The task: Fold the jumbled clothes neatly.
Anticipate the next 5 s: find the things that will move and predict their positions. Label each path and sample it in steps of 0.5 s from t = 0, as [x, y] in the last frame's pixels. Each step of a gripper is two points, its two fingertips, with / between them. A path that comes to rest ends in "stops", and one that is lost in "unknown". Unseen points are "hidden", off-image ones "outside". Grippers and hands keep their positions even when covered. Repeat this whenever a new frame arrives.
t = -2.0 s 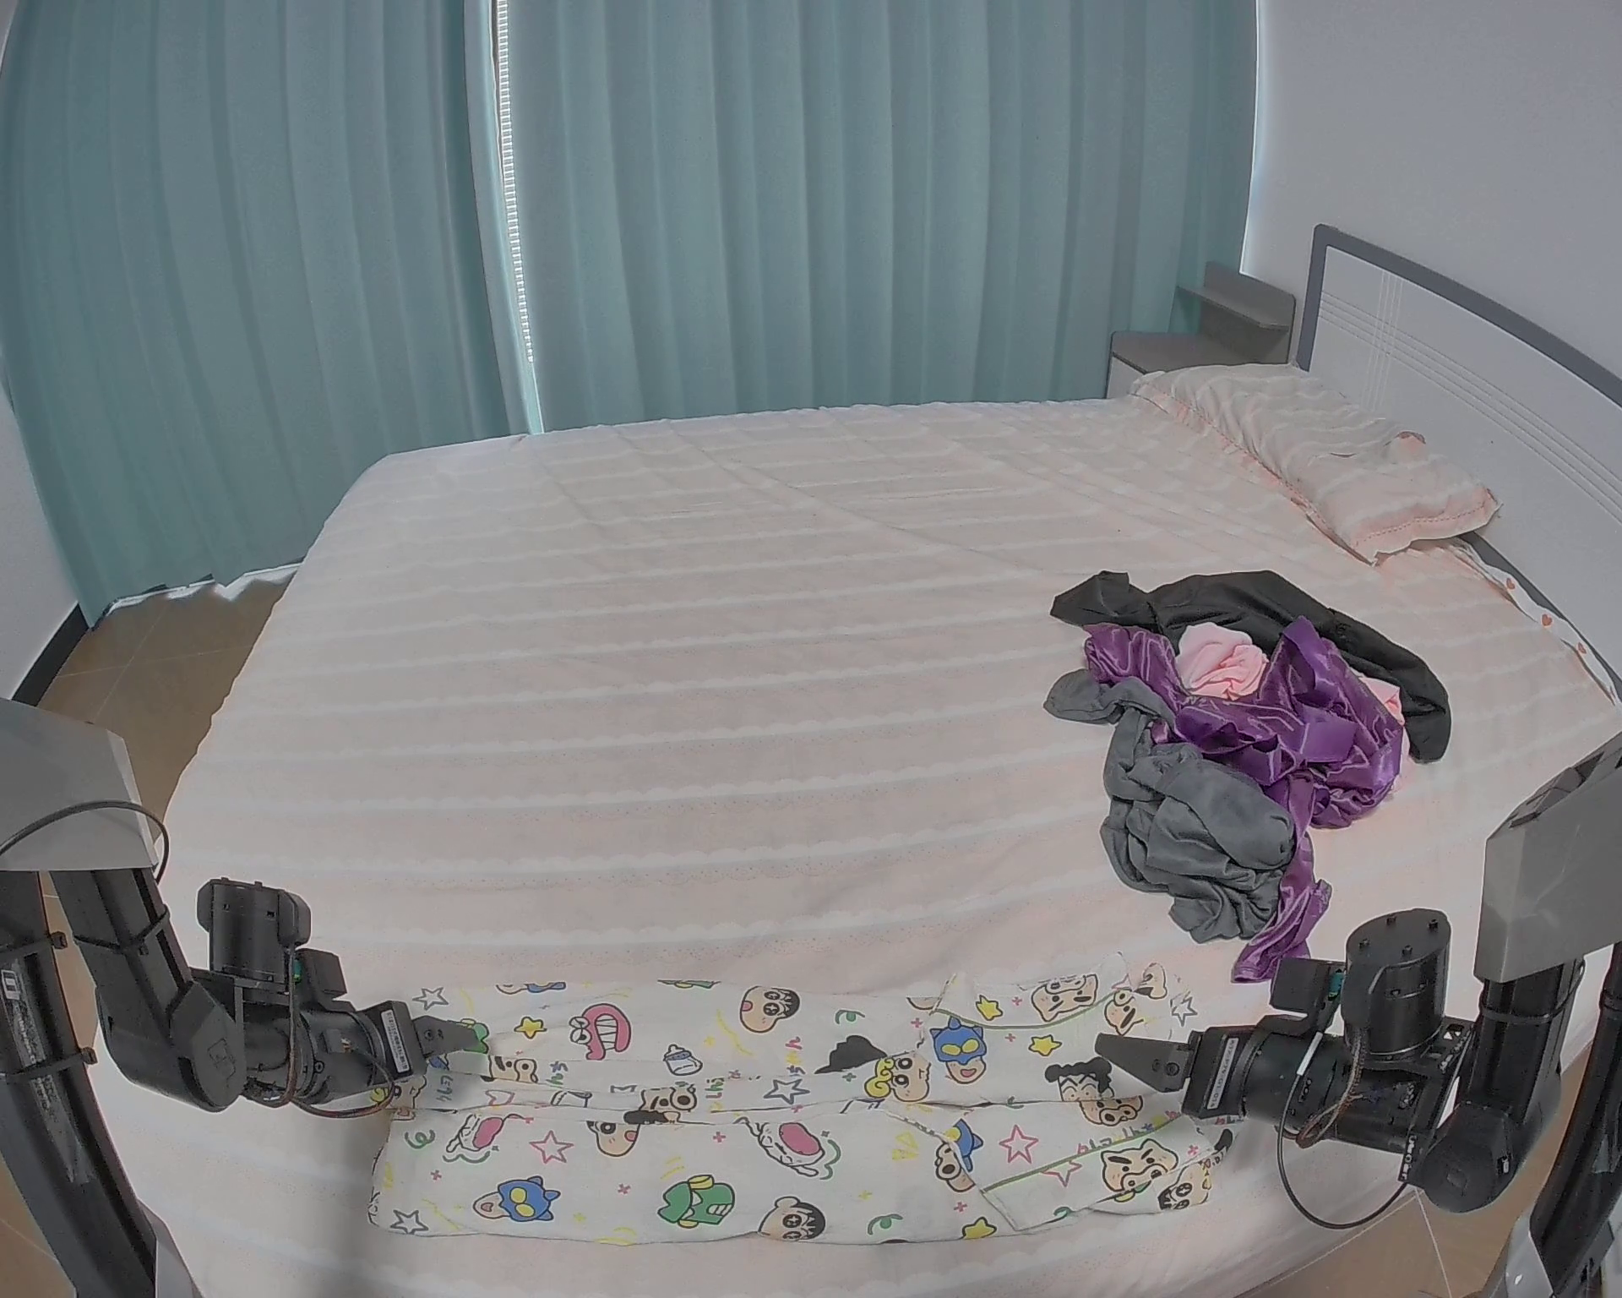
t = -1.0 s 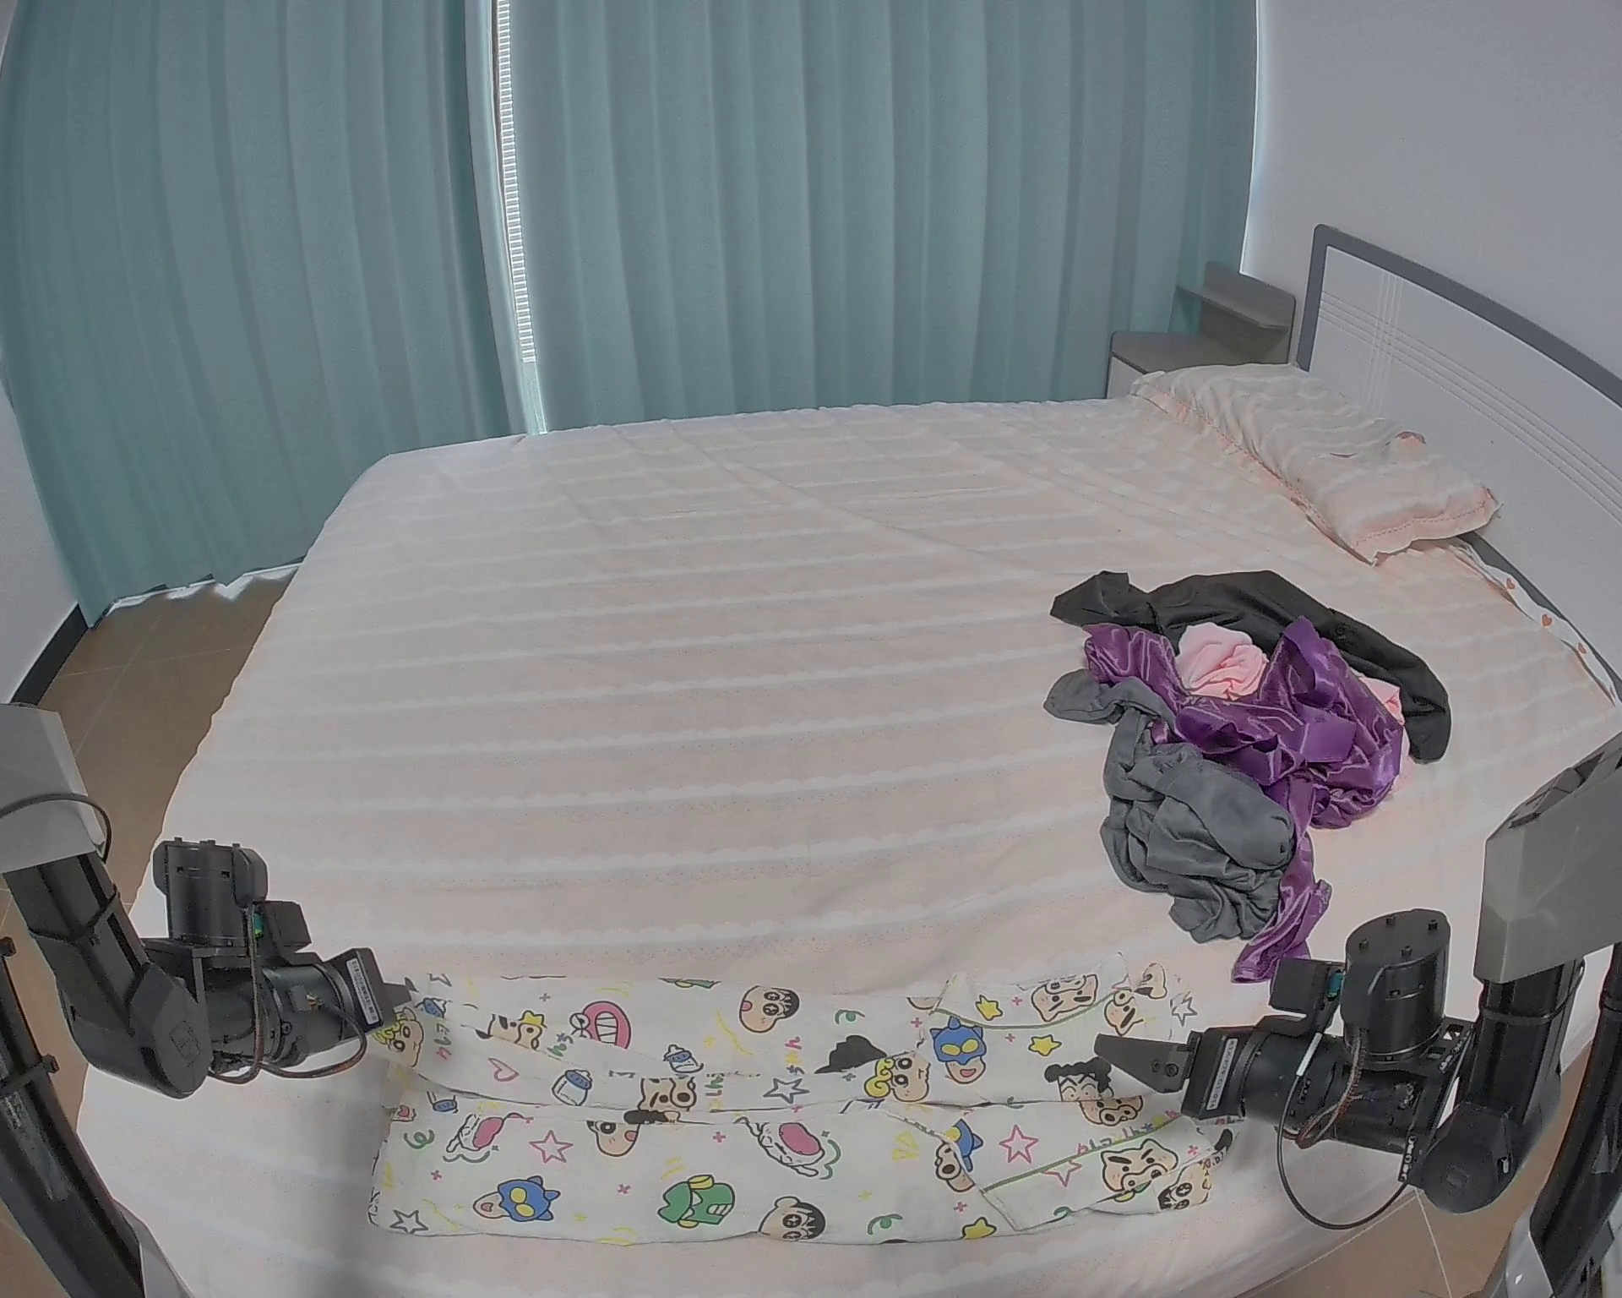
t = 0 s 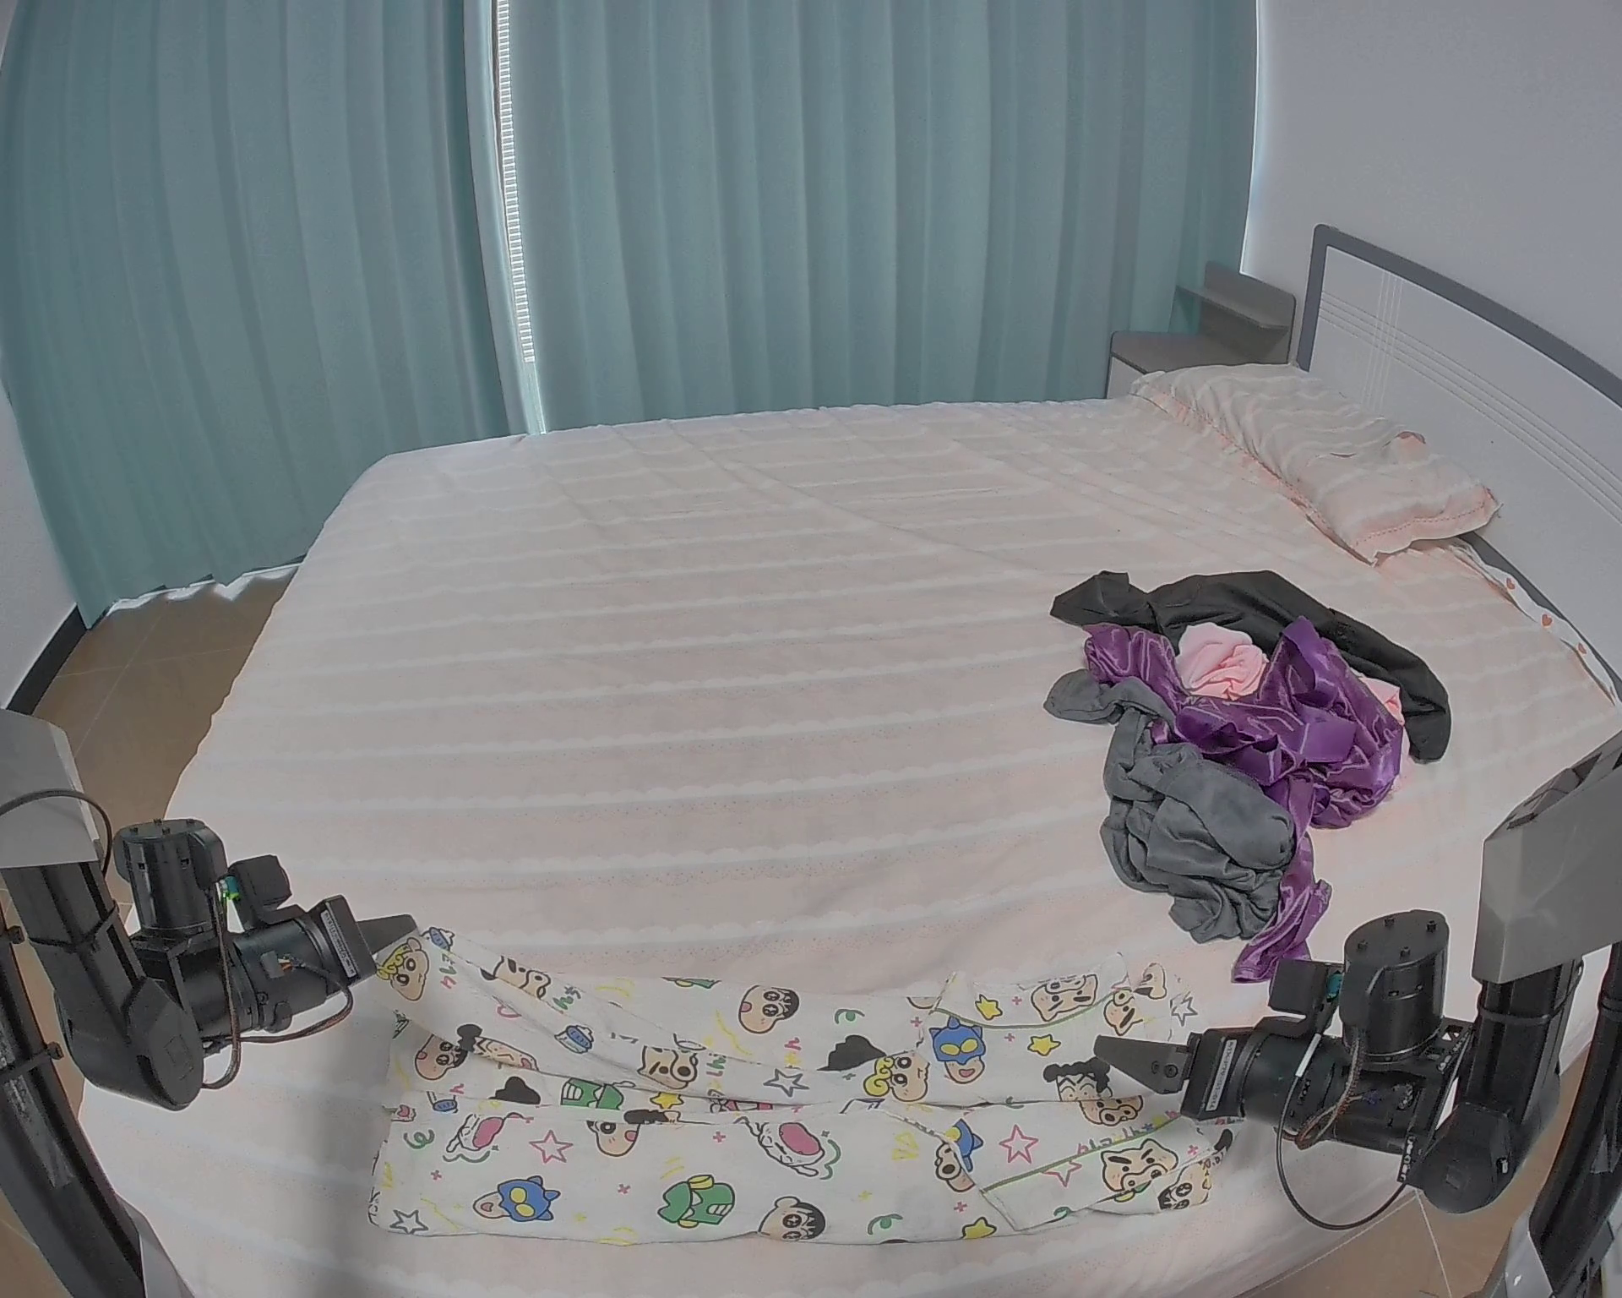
white cartoon-print pajama top: [783, 1103] [783, 1103] [783, 1103] [786, 1108] [788, 1110] [788, 1110] [788, 1110] [790, 1085] [793, 1039] stops
robot's left gripper: [406, 922]/[409, 920] [419, 876]/[422, 874] [409, 930]/[413, 930] [381, 995]/[384, 995] [387, 1069]/[390, 1069] [399, 1116]/[403, 1117] [353, 1100]/[426, 1098] [333, 1064]/[388, 1021] [335, 1071]/[390, 1028] [346, 1085]/[402, 1043] [351, 1095]/[409, 1057]
robot's right gripper: [1102, 1041]/[1192, 1039] [1102, 1042]/[1192, 1040] [1102, 1041]/[1192, 1040] [1103, 1040]/[1193, 1039] [1103, 1040]/[1193, 1039] [1100, 1043]/[1190, 1041] [1100, 1042]/[1190, 1040] [1104, 1093]/[1200, 1087] [1098, 1039]/[1188, 1044] [1069, 1065]/[1154, 1089] [1118, 1077]/[1122, 1078]

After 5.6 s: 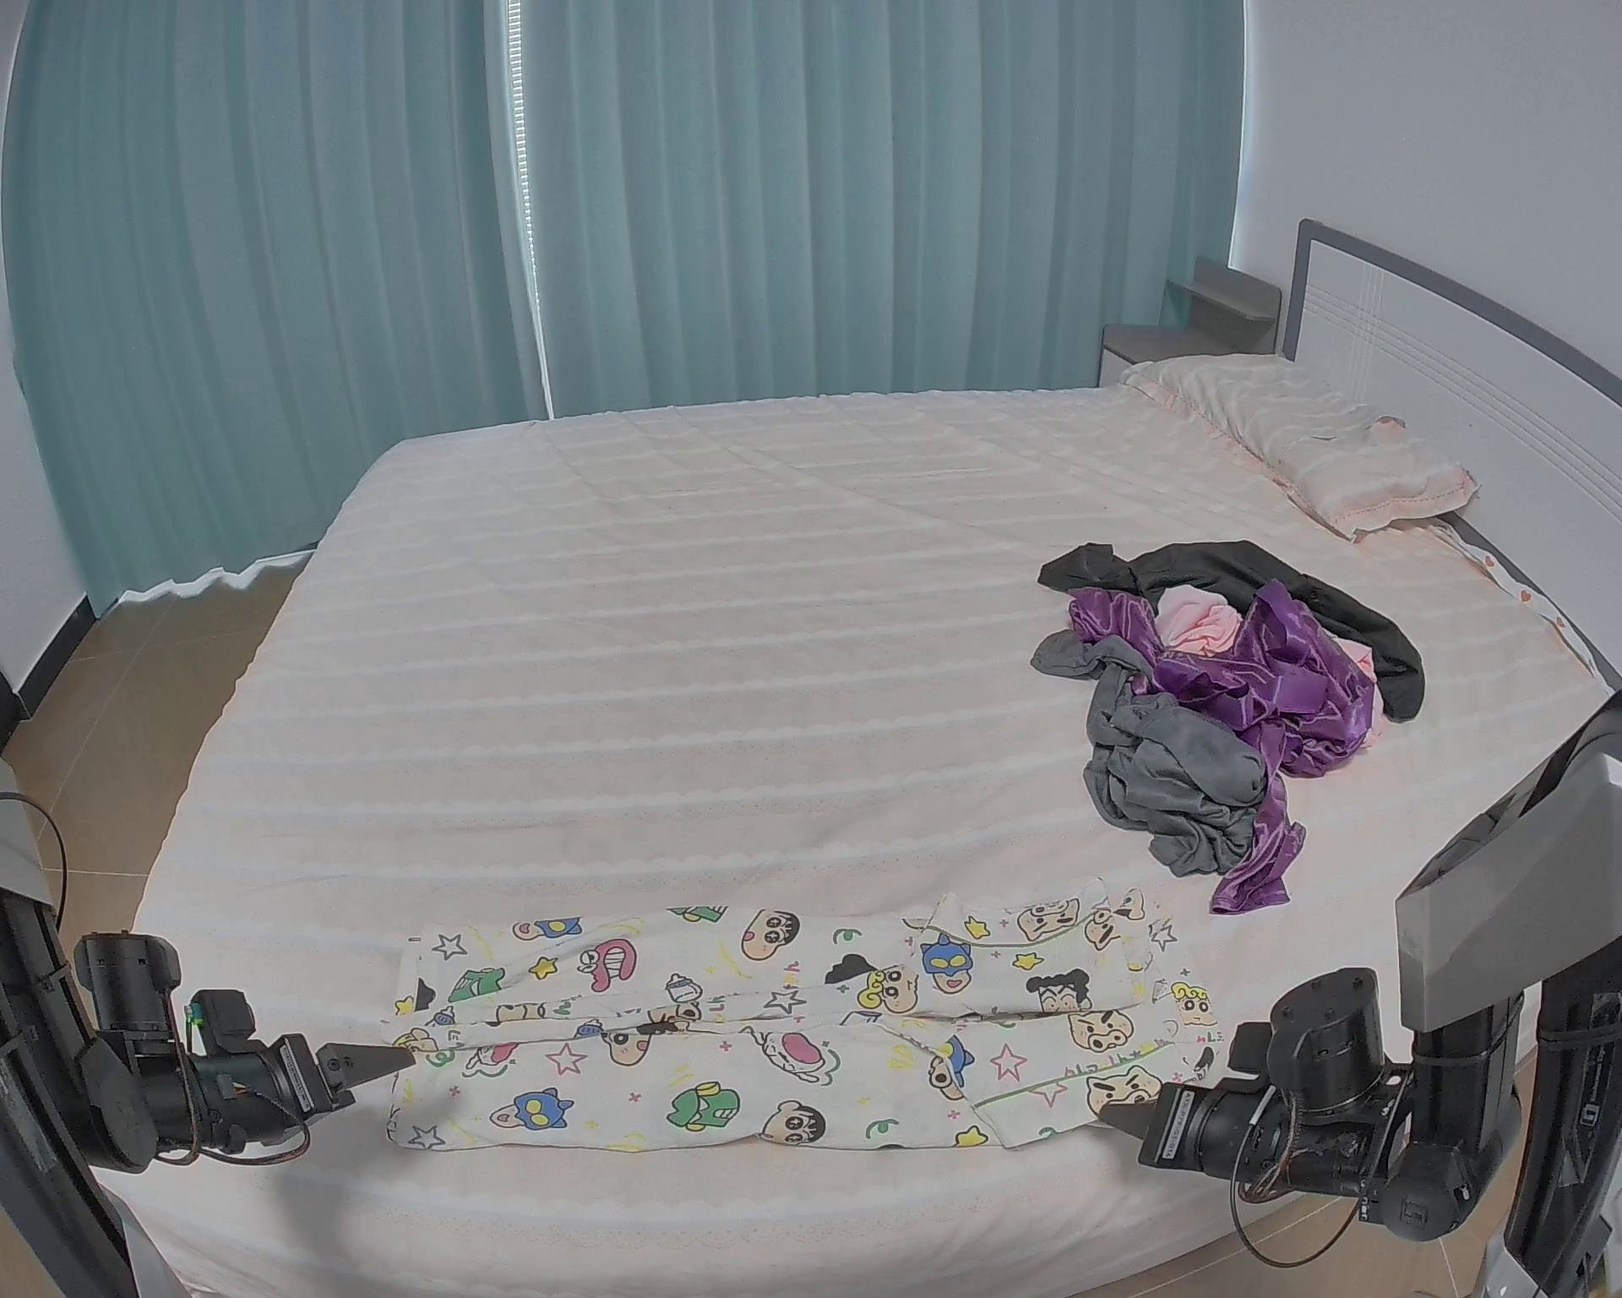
white cartoon-print pajama top: [793, 1027] [793, 1027] [793, 1027] [793, 1027] [789, 1028] [740, 1037] [616, 1027] [545, 1019] [581, 1017] [669, 1015] [700, 1013]
robot's left gripper: [352, 1096]/[410, 1059] [354, 1055]/[432, 1020] [400, 1042]/[489, 1018] [420, 1039]/[487, 1025] [444, 1030]/[451, 1029] [365, 983]/[371, 981] [234, 938]/[239, 936] [186, 881]/[191, 878] [386, 864]/[393, 861] [666, 884]/[676, 882] [749, 912]/[788, 902]
robot's right gripper: [1097, 1113]/[1144, 1120] [1094, 1091]/[1191, 1099] [1153, 1011]/[1247, 1023] [1153, 1004]/[1247, 1016] [1154, 1002]/[1248, 1014] [1155, 1000]/[1249, 1012] [1159, 993]/[1252, 1007] [1170, 980]/[1261, 996] stops

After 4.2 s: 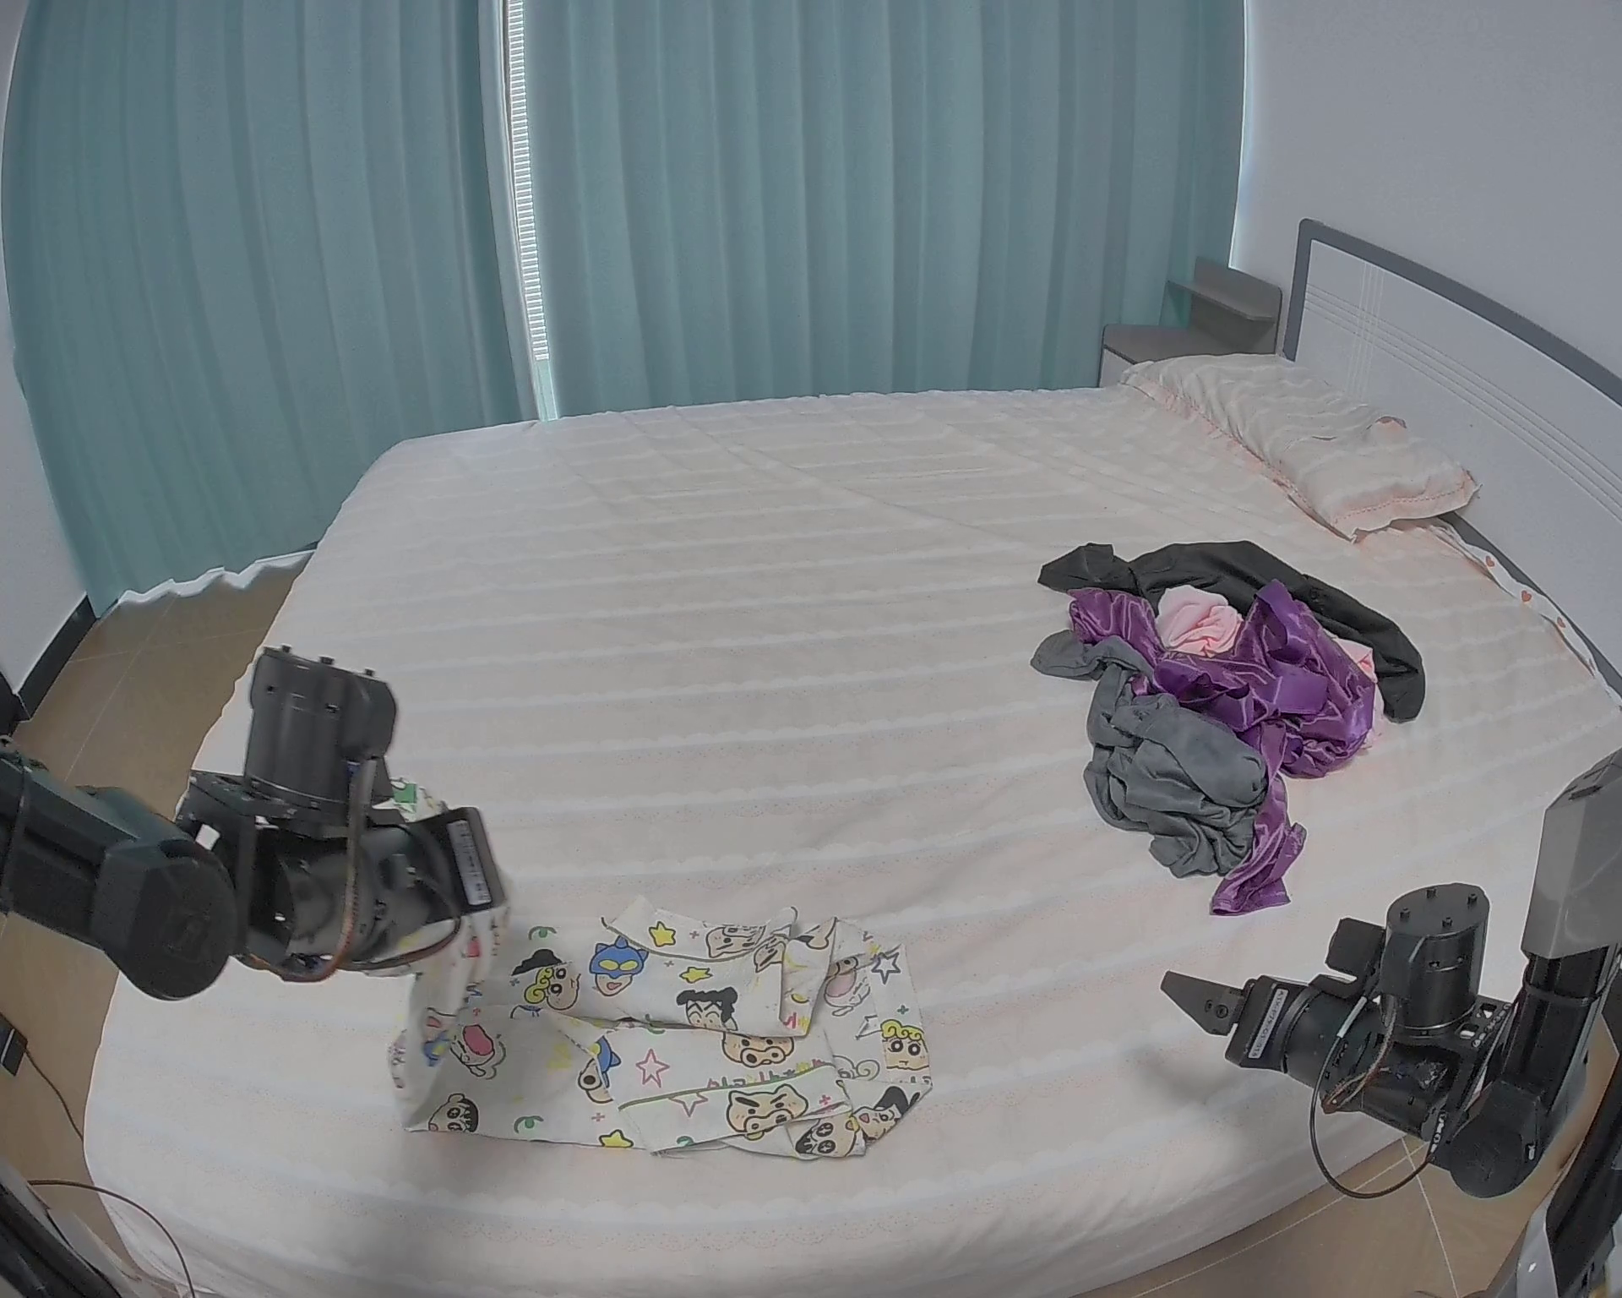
white cartoon-print pajama top: [623, 1017] [700, 1014] [700, 1012] [700, 1010] [700, 994] [710, 963] [750, 963] [799, 974] [808, 976] stops
robot's left gripper: [502, 873]/[511, 871] [736, 885]/[745, 882] [707, 936]/[836, 897] [566, 933]/[690, 865] [444, 1012]/[525, 919] [429, 1032]/[493, 934] [405, 1014]/[458, 911] [423, 1036]/[474, 937] [424, 1040]/[475, 942] [423, 1043]/[476, 945] [431, 1054]/[483, 957]
robot's right gripper: [1171, 977]/[1262, 994] [1171, 977]/[1262, 995] [1169, 982]/[1261, 999] [1154, 987]/[1246, 1002] [1042, 930]/[1140, 943] [947, 931]/[1047, 949] [931, 962]/[1030, 975] [935, 1008]/[1034, 1018] [960, 1019]/[981, 1022] [1012, 1042]/[1017, 1043] [982, 968]/[1075, 986]

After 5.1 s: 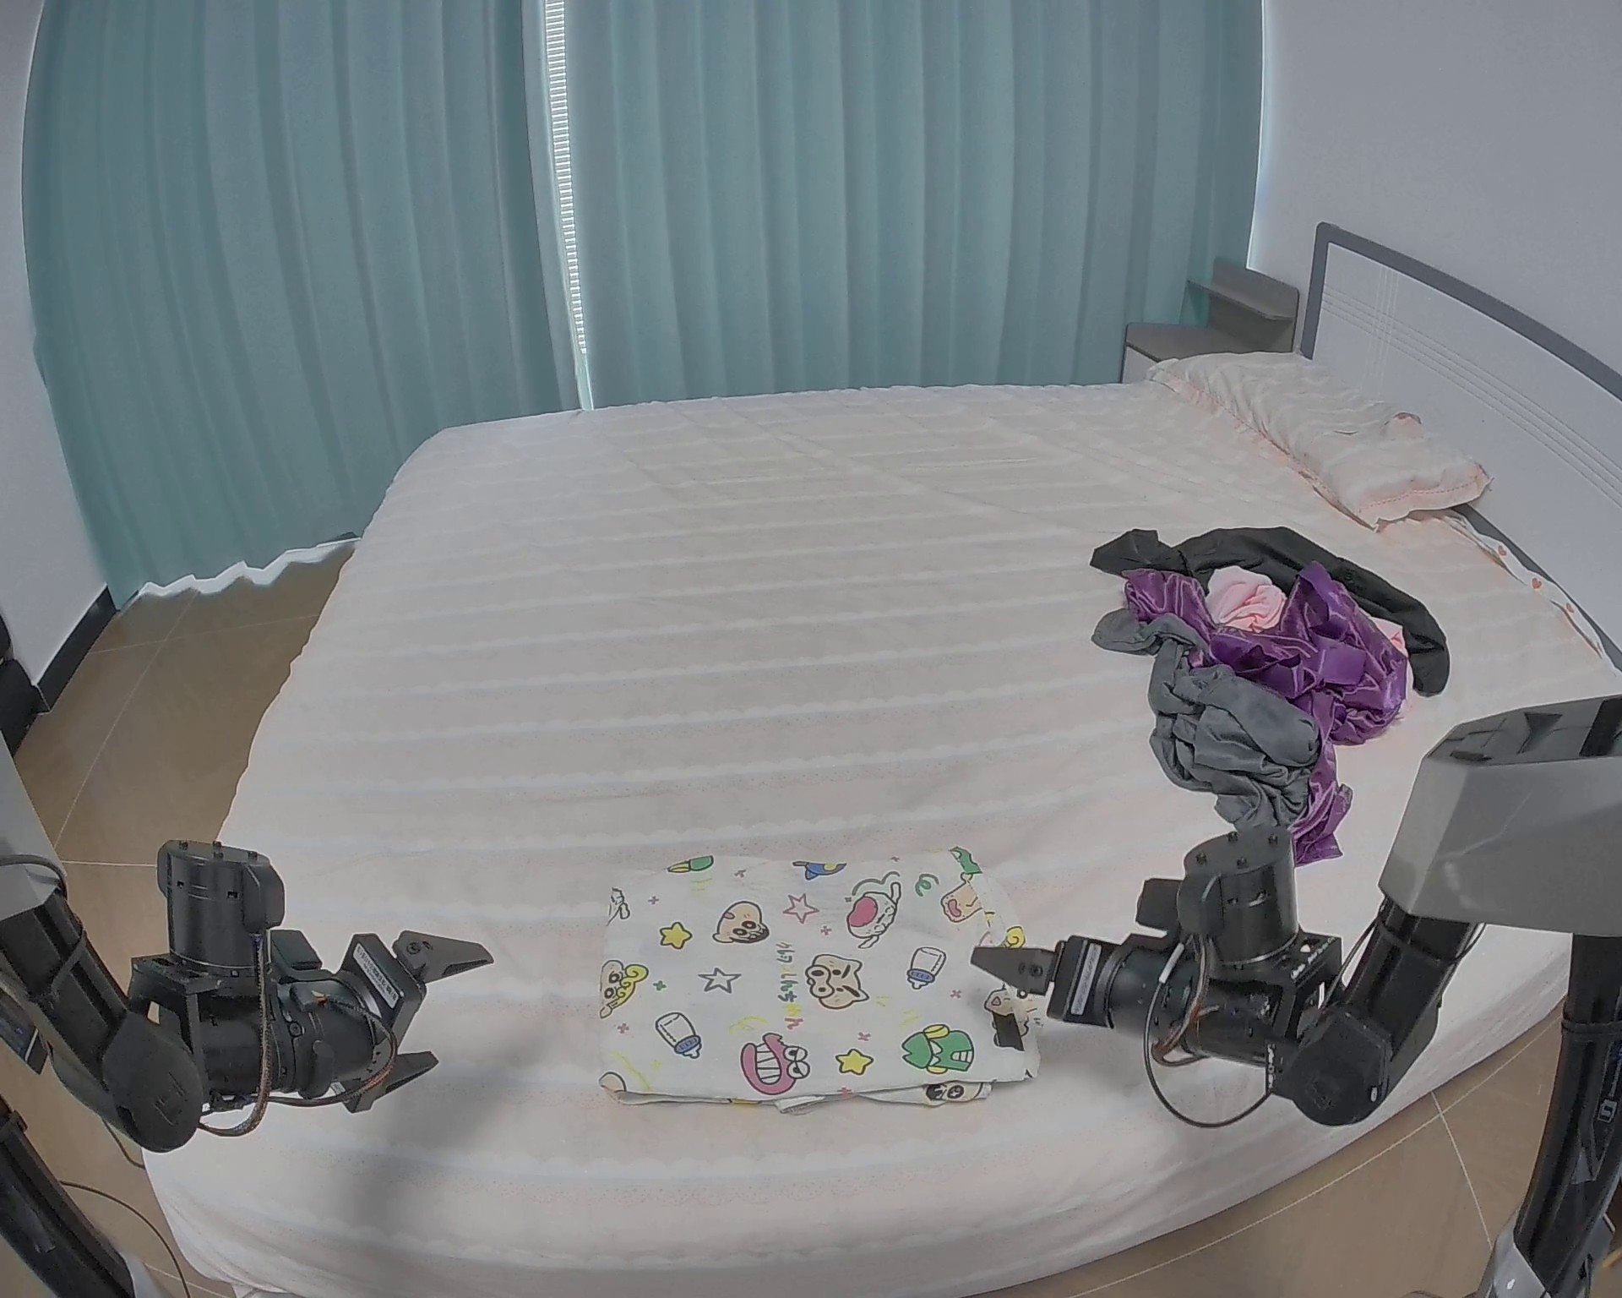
robot's left gripper: [438, 1057]/[490, 960] [458, 1061]/[505, 967] [462, 1080]/[510, 988] [462, 1082]/[511, 990] [462, 1083]/[511, 991] [462, 1083]/[511, 991] [464, 1083]/[513, 991] [464, 1083]/[513, 992] [464, 1084]/[513, 993] [463, 1084]/[513, 993] [487, 1018]/[546, 933]
robot's right gripper: [974, 927]/[1068, 949] [918, 837]/[1005, 866] [919, 855]/[973, 872] [982, 861]/[986, 863] [997, 861]/[1002, 864] [948, 804]/[1025, 844] [907, 836]/[986, 869] [926, 854]/[978, 875] [973, 860]/[977, 862] [987, 872]/[995, 876] [983, 859]/[1062, 898]

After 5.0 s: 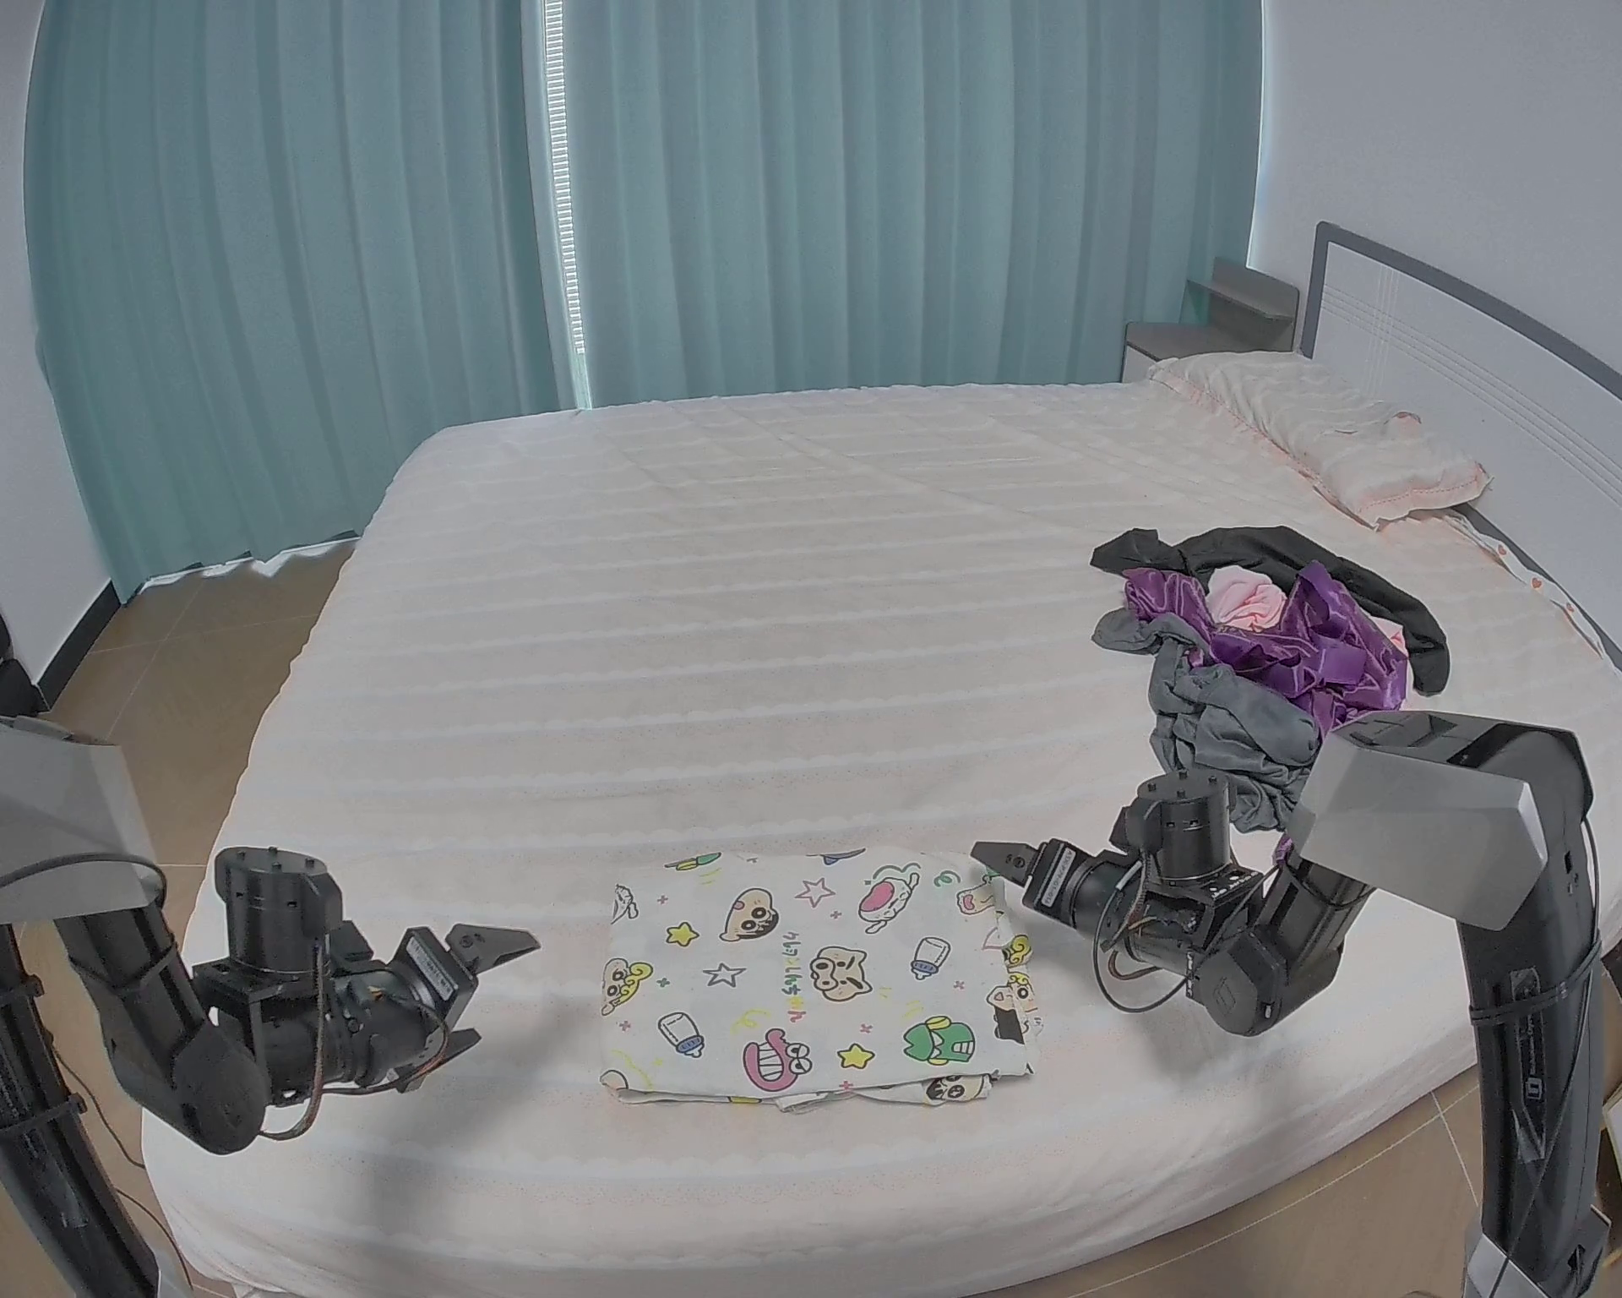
robot's left gripper: [487, 1018]/[546, 933] [596, 978]/[685, 937] [662, 989]/[755, 955] [709, 976]/[718, 973] [706, 978]/[715, 975] [706, 976]/[715, 972] [706, 971]/[715, 967] [705, 966]/[715, 962] [667, 982]/[750, 944] [602, 961]/[677, 895] [597, 899]/[642, 805]
robot's right gripper: [983, 859]/[1062, 898] [962, 935]/[1047, 951] [913, 952]/[999, 964] [936, 964]/[942, 966] [931, 954]/[937, 956] [933, 949]/[938, 952] [939, 943]/[944, 945] [950, 920]/[955, 922] [931, 918]/[989, 943] [1000, 854]/[1074, 891] [895, 813]/[973, 853]

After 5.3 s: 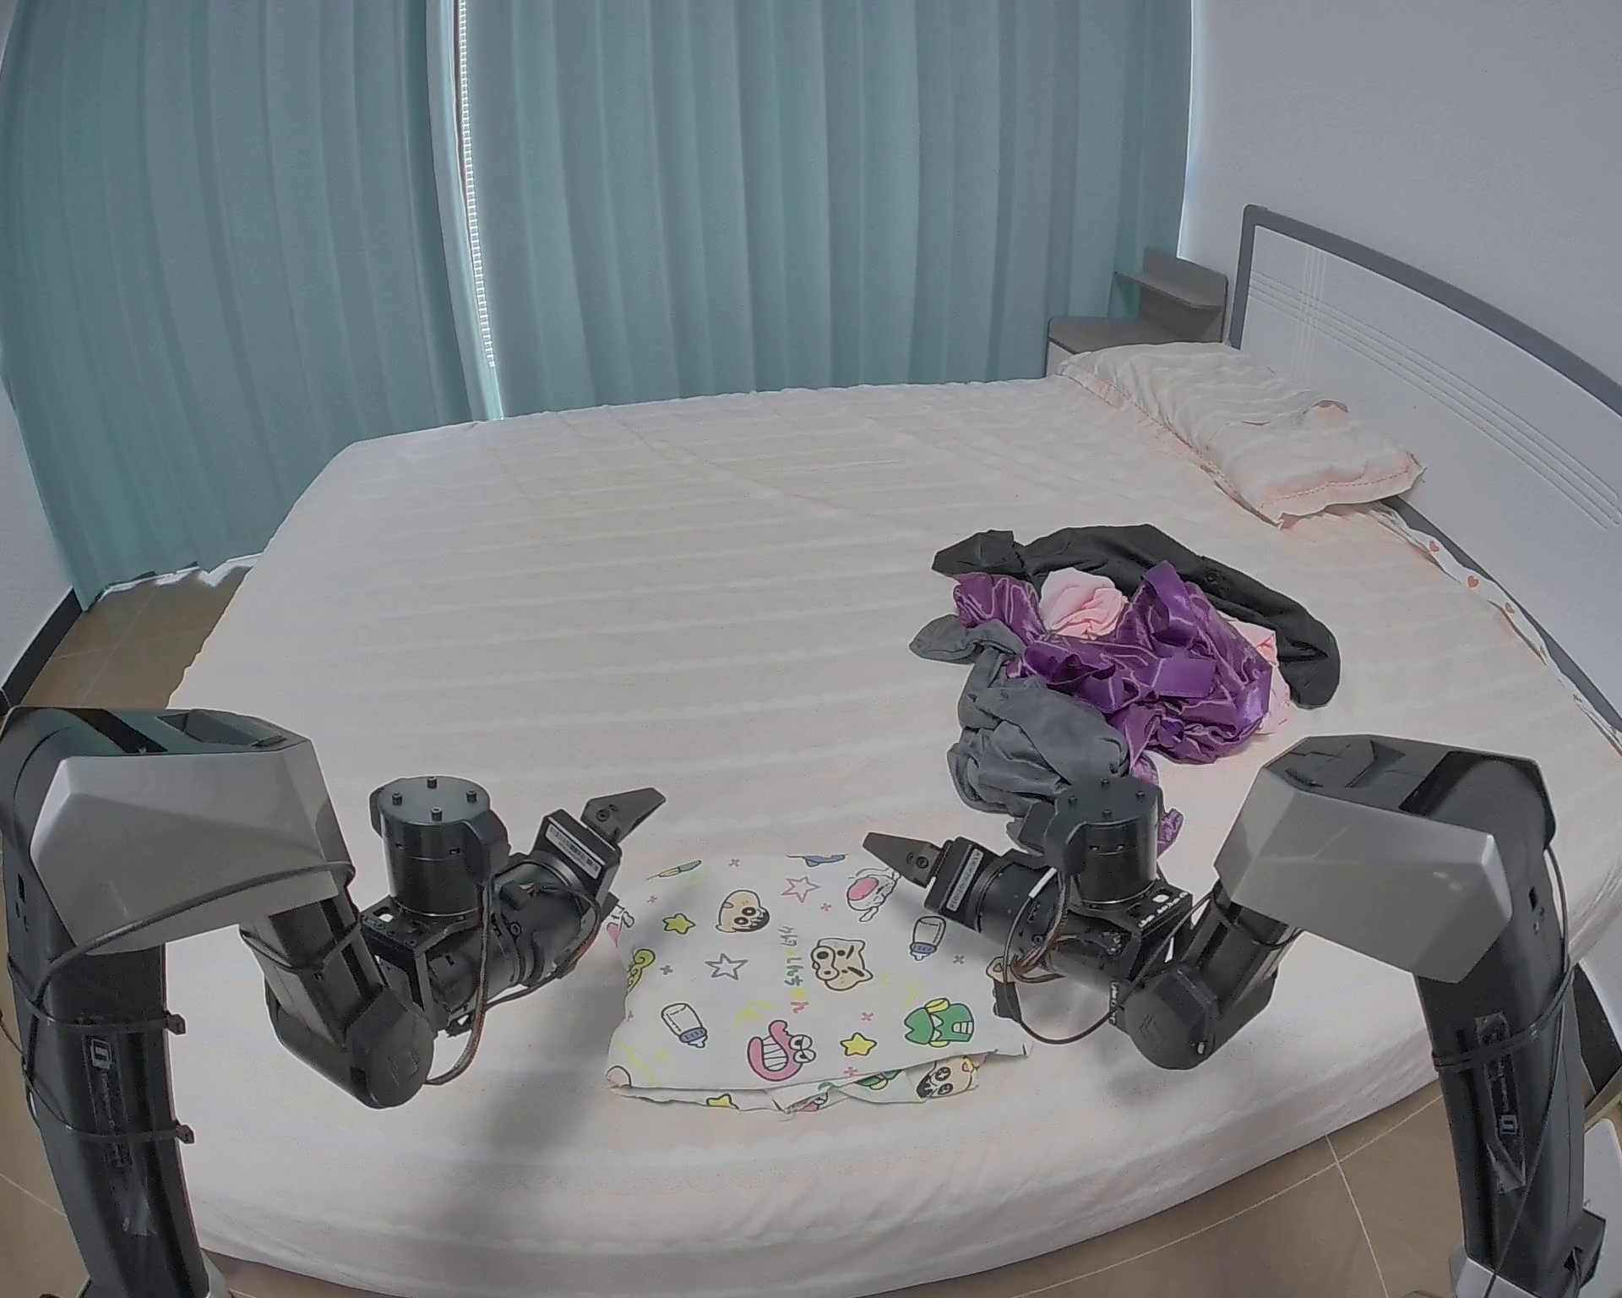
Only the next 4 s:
robot's left gripper: [626, 901]/[672, 806] [672, 948]/[741, 870] [655, 990]/[741, 924] [572, 847]/[659, 771] [312, 690]/[416, 609] [61, 746]/[160, 687] outside/[11, 959] outside/[68, 1064] [74, 1080]/[191, 1143]
robot's right gripper: [879, 842]/[957, 882] [915, 832]/[991, 876] [937, 813]/[1012, 860] [1033, 697]/[1110, 754] [1261, 637]/[1343, 681] [1499, 834]/[1563, 836] [1585, 1015]/outside [1528, 1094]/[1613, 1042] [1535, 1084]/outside

